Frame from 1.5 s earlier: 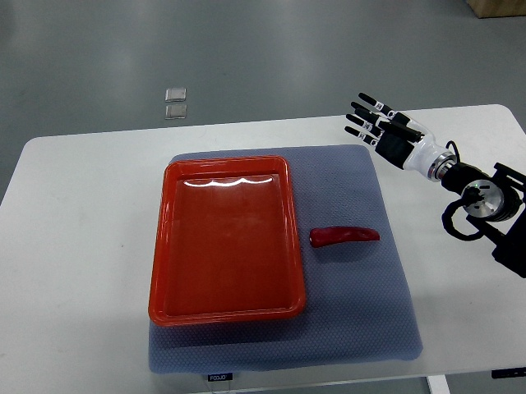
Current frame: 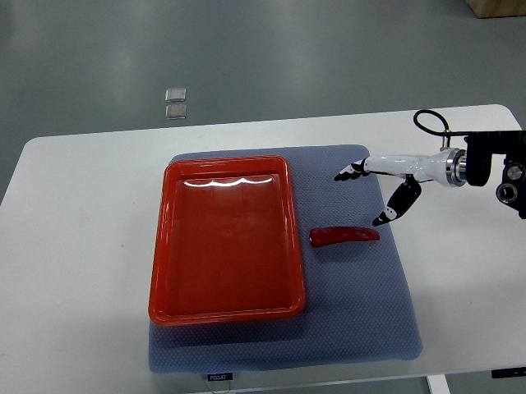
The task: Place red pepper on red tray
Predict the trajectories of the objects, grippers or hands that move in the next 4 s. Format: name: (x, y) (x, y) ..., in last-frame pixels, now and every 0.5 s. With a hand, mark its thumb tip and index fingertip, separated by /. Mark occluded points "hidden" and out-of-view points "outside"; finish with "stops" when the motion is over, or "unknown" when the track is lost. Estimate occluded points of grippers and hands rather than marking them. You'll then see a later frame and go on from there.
red pepper: (344, 236) (344, 236) (344, 236) (344, 236) (315, 212) (239, 223) (233, 244) (238, 248) (238, 248)
five-fingered robot hand: (374, 223)/(335, 179) (351, 250)/(315, 208) (350, 250)/(319, 218) (353, 243)/(330, 224) (325, 217)/(305, 200) (251, 226)/(230, 211) (244, 246)/(220, 234) (271, 215)/(236, 166) (298, 125)/(296, 86)

